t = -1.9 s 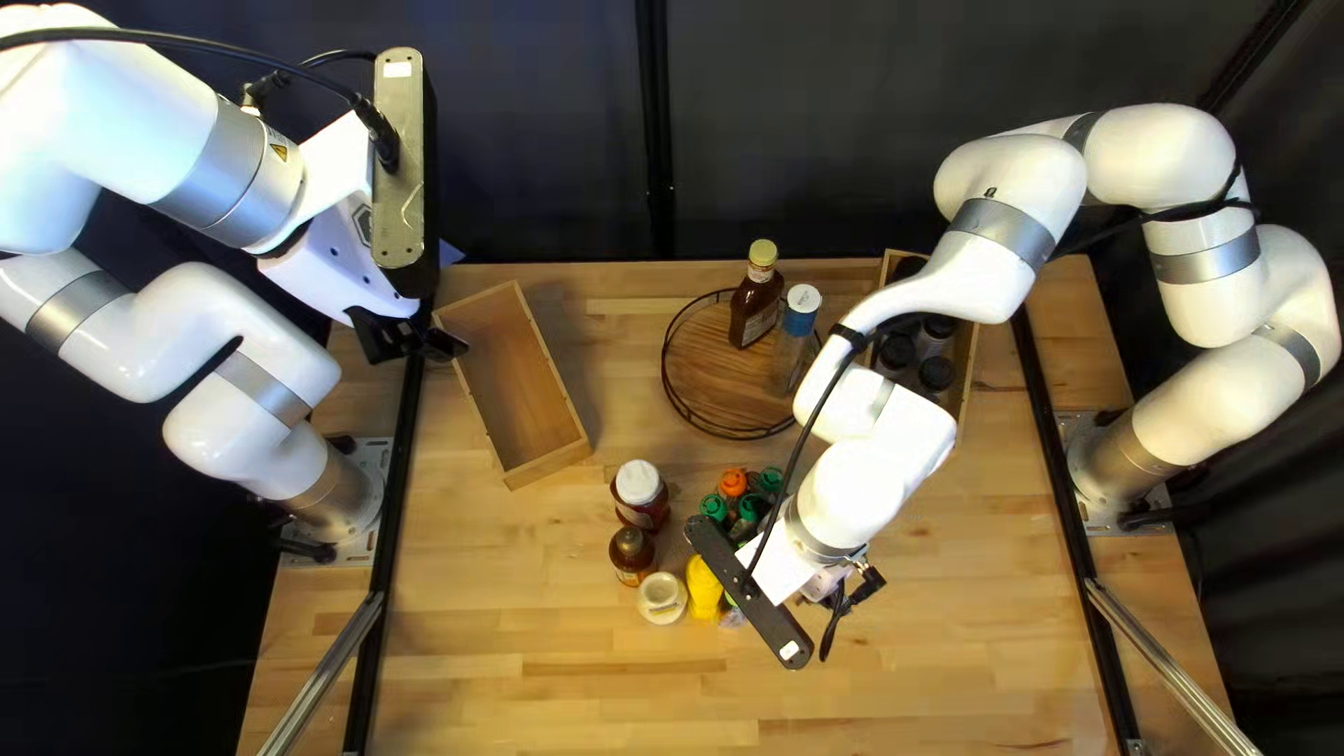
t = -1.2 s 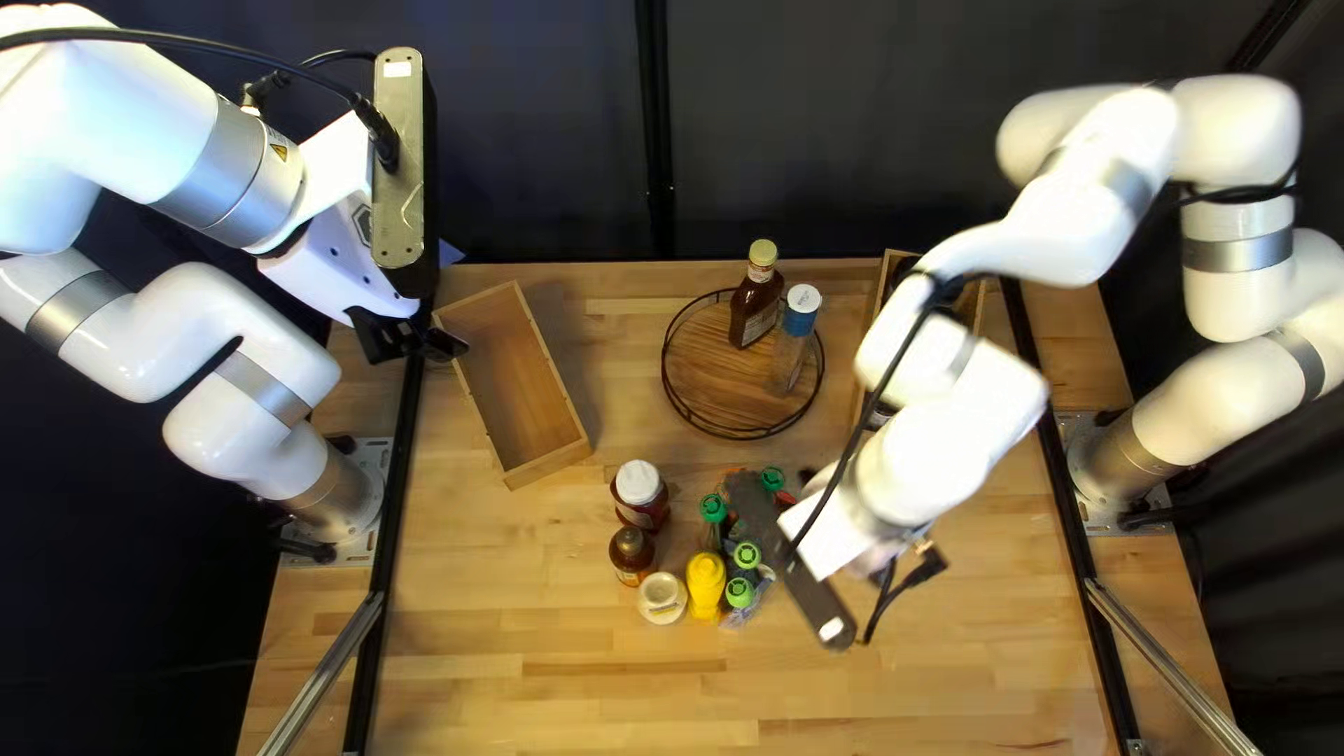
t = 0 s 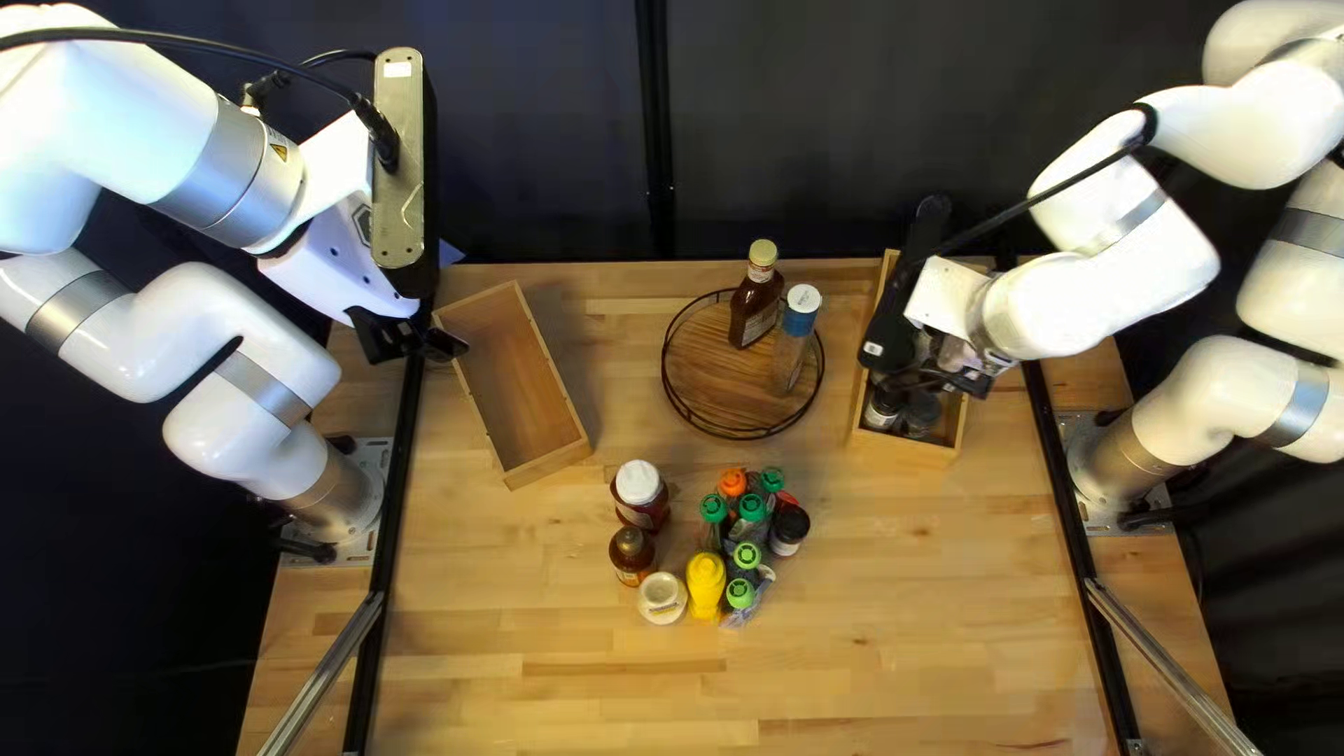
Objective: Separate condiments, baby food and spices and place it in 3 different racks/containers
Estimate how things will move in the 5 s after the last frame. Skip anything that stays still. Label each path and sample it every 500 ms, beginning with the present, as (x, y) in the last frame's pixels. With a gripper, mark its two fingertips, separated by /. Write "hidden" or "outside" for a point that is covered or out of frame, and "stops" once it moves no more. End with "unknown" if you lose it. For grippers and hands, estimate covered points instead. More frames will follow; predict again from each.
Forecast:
black-lidded spice jar: (787, 529) (787, 529) (787, 529) (787, 529) (787, 529) (787, 529) (787, 529) hidden (787, 529) (787, 533) (829, 507)
right gripper: (928, 367)/(945, 330) (924, 353)/(947, 317) (921, 351)/(945, 315) (915, 348)/(945, 310) (911, 359)/(950, 303) (902, 401)/(934, 340) (868, 516)/(890, 441) (826, 562)/(866, 483) (796, 557)/(840, 493) (772, 561)/(814, 502) (813, 530)/(851, 479)

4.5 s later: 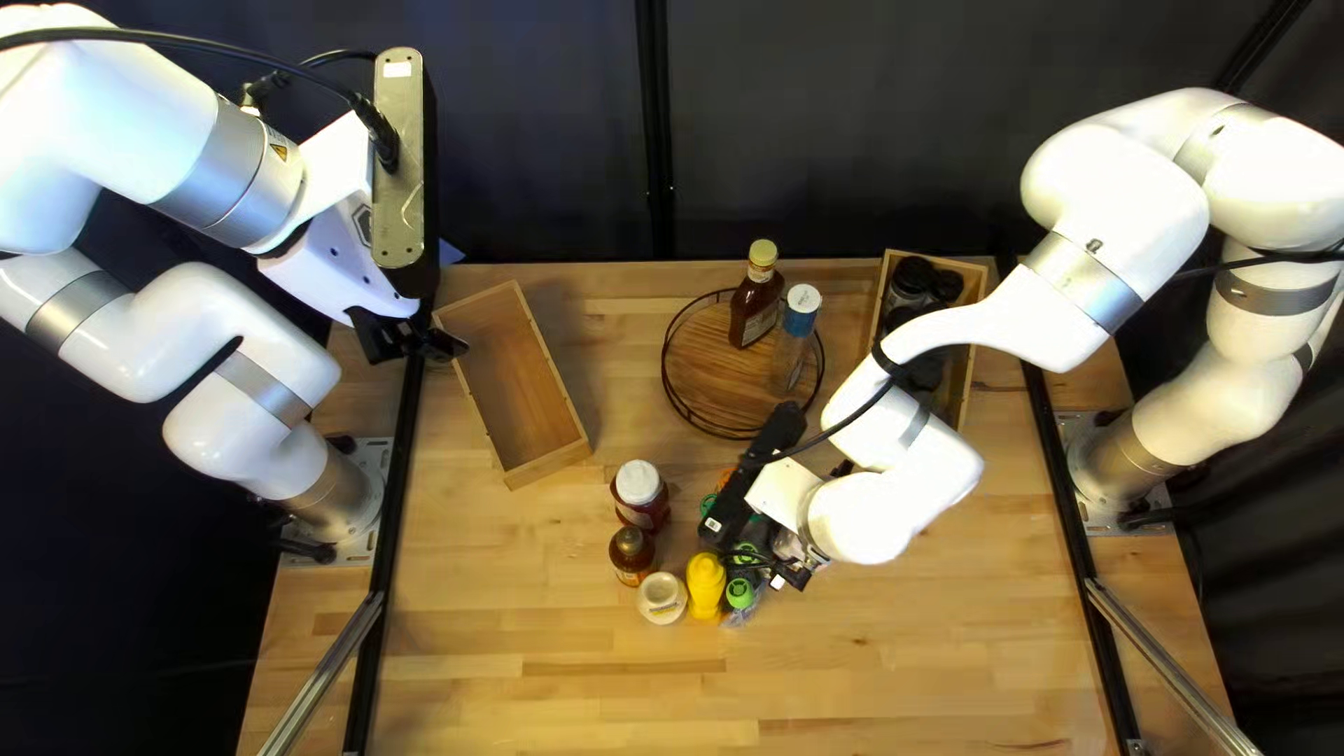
black-lidded spice jar: (787, 533) (830, 506) (873, 478) (916, 450) (955, 401) (957, 388) (949, 391) stops
right gripper: (771, 561)/(813, 502) (815, 529)/(853, 478) (859, 497)/(893, 455) (903, 465)/(933, 431) (941, 415)/(970, 382) (942, 402)/(973, 370) (933, 407)/(968, 372) (929, 411)/(971, 368) (923, 413)/(968, 362) (901, 407)/(926, 343) (878, 402)/(883, 324)

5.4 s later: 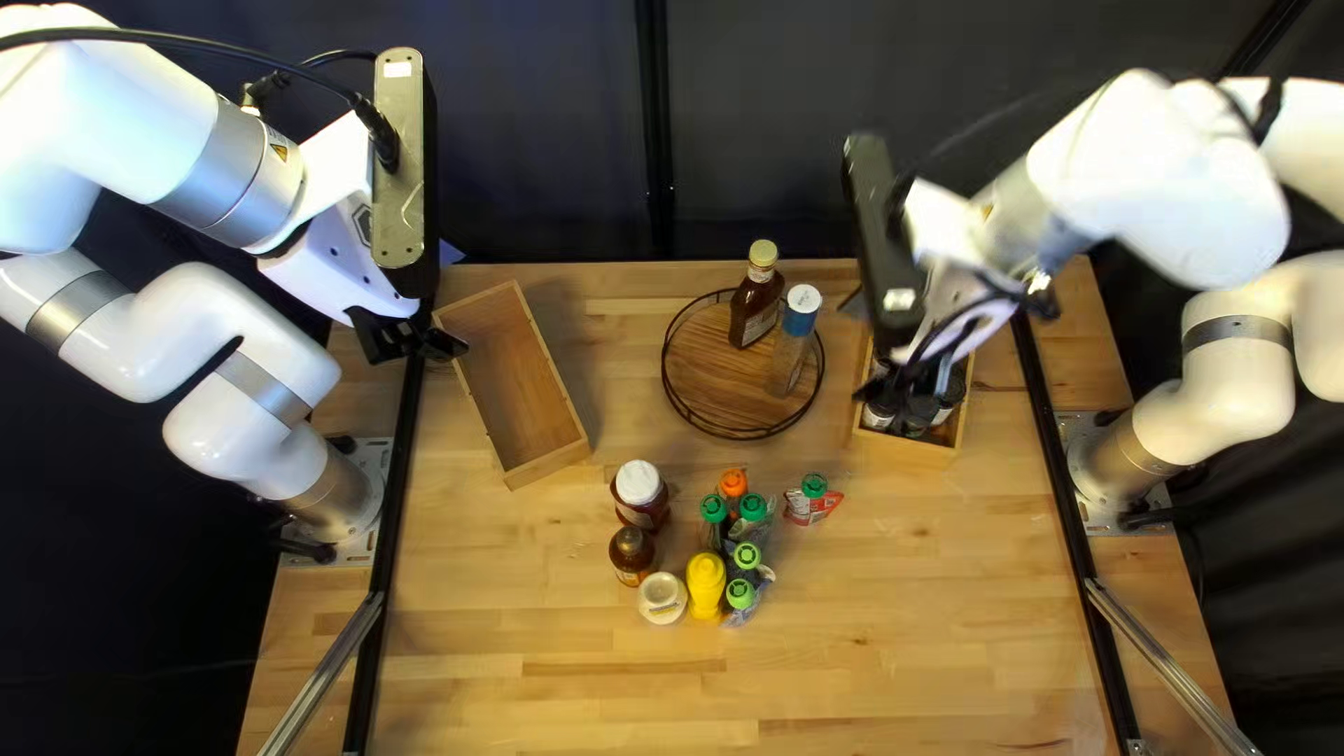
ketchup bottle with white cap: (641, 496) (641, 496) (641, 496) (641, 496) (641, 496) (641, 496) (641, 496) (641, 496) (642, 488) (646, 463) (650, 438)
left gripper: (447, 357)/(464, 344) (447, 357)/(464, 344) (447, 357)/(464, 344) (458, 365)/(476, 352) (507, 413)/(525, 394) (575, 502)/(592, 462) (640, 535)/(624, 464) (653, 523)/(629, 461) (655, 511)/(634, 461) (661, 485)/(639, 439) (666, 460)/(644, 417)
right gripper: (859, 397)/(846, 307) (920, 293)/(906, 205) (955, 252)/(939, 162) stops

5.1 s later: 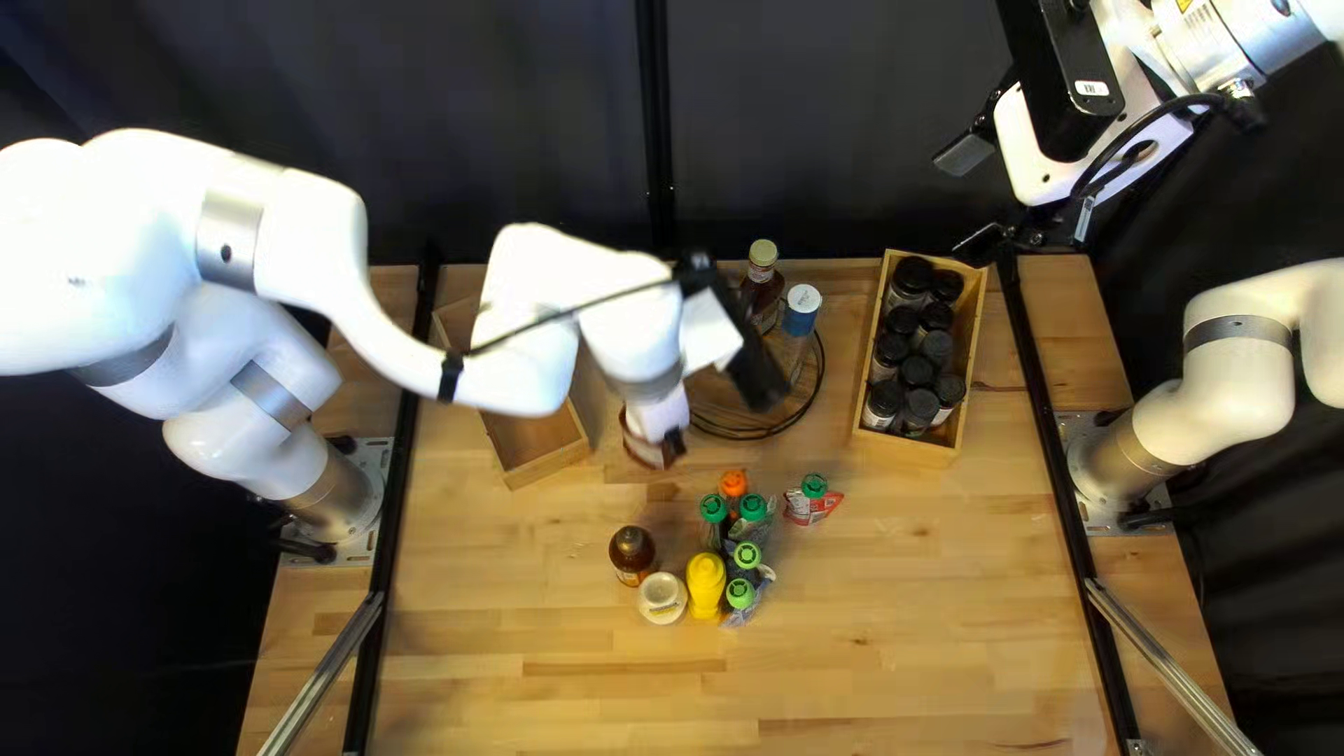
ketchup bottle with white cap: (651, 433) (683, 401) (715, 370) (733, 354) stops
left gripper: (668, 454)/(645, 412) (700, 413)/(676, 375) (732, 373)/(707, 338) (750, 352)/(725, 318) (750, 361)/(719, 310) (739, 380)/(708, 318) (706, 453)/(691, 383) (691, 550)/(681, 475) (692, 625)/(679, 549) (704, 637)/(689, 561) (716, 628)/(701, 565)

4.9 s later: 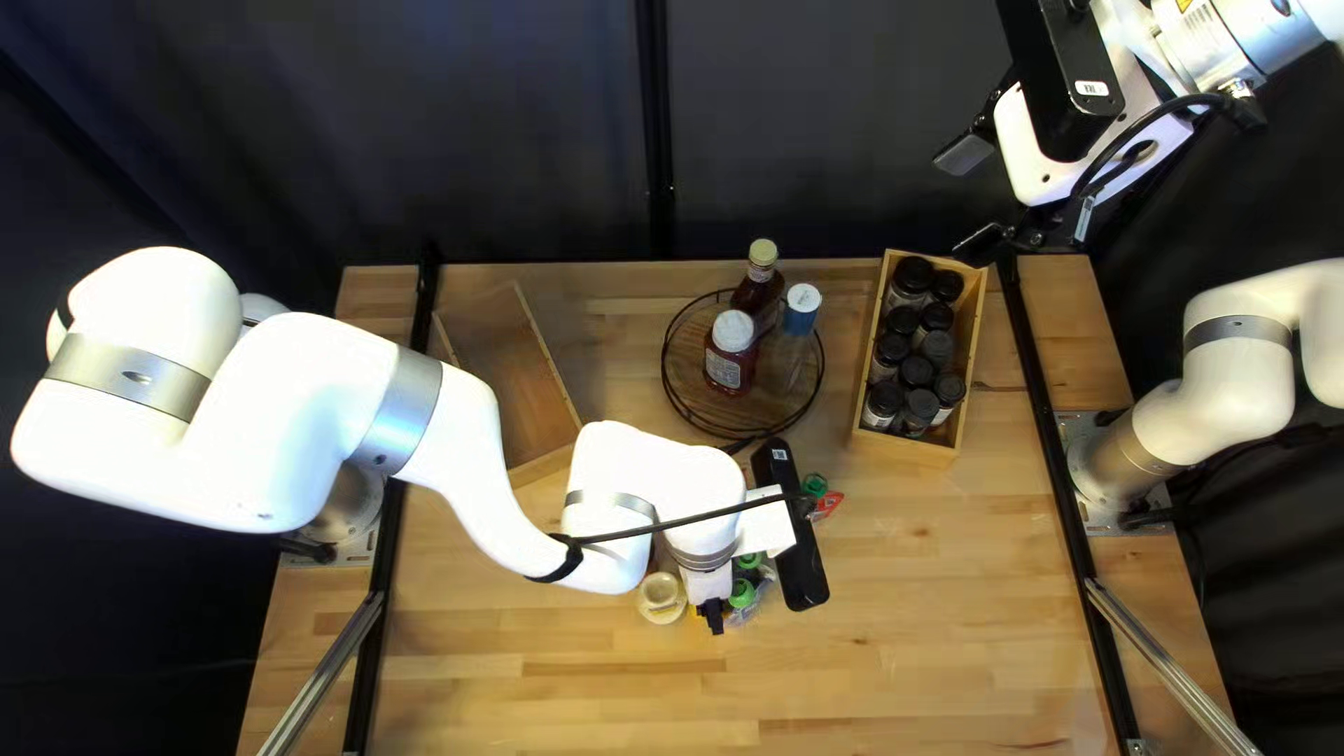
yellow mustard bottle: (706, 586) (706, 582) (710, 541) (717, 476) (725, 411) (734, 383) (739, 385) (731, 381) (727, 382) hidden (727, 382)
left gripper: (716, 630)/(699, 561) (715, 618)/(703, 568) (721, 570)/(707, 527) (733, 498)/(712, 459) (746, 425)/(718, 392) (762, 393)/(726, 360) (773, 396)/(730, 360) (766, 392)/(722, 358) (771, 400)/(712, 351) (753, 463)/(710, 404) (700, 590)/(687, 519)

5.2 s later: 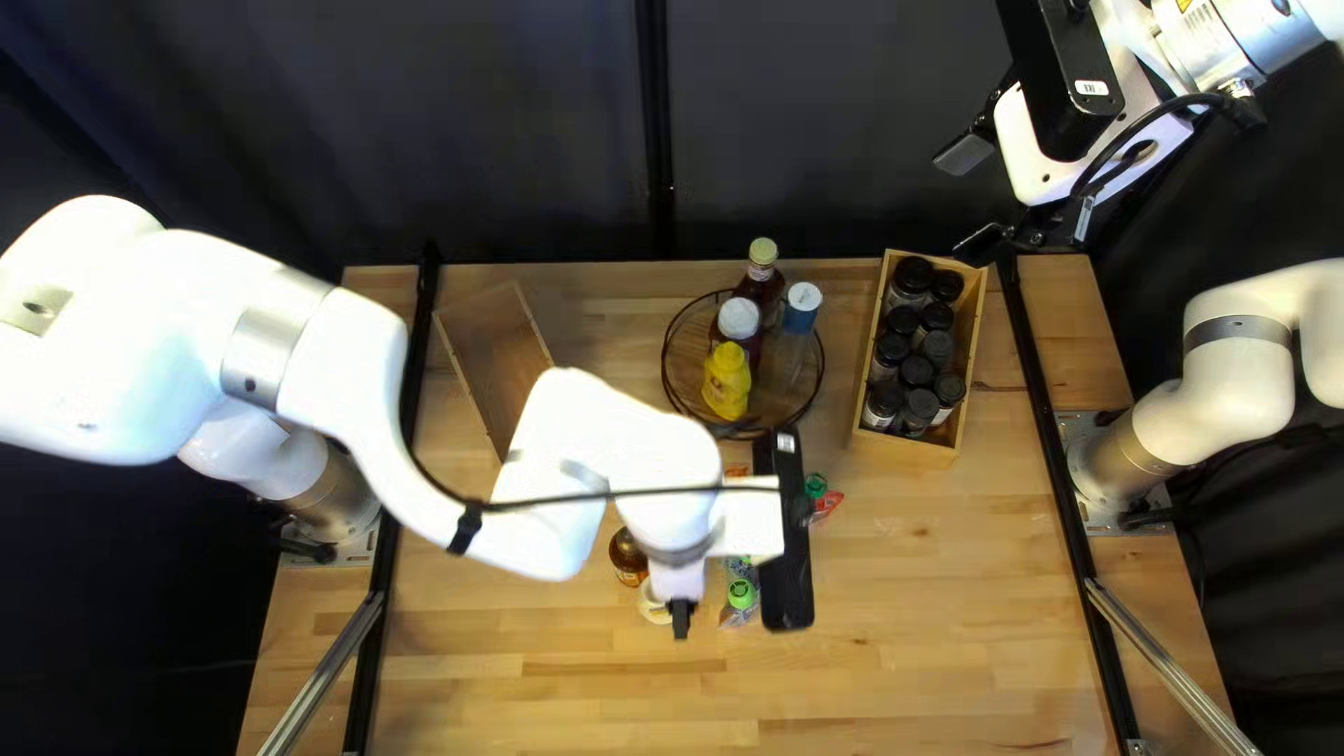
cream-white sauce bottle: (662, 599) hidden hidden (680, 517) (676, 440) (674, 349) (685, 332) (692, 334) (694, 339) stops
left gripper: (680, 636)/(676, 561) (663, 671)/(663, 588) (666, 652)/(663, 588) (688, 591)/(681, 536) (694, 472)/(680, 427) (693, 368)/(671, 333) (703, 343)/(678, 309) (712, 344)/(683, 309) (716, 352)/(682, 304) (715, 366)/(677, 308) (708, 380)/(672, 321)

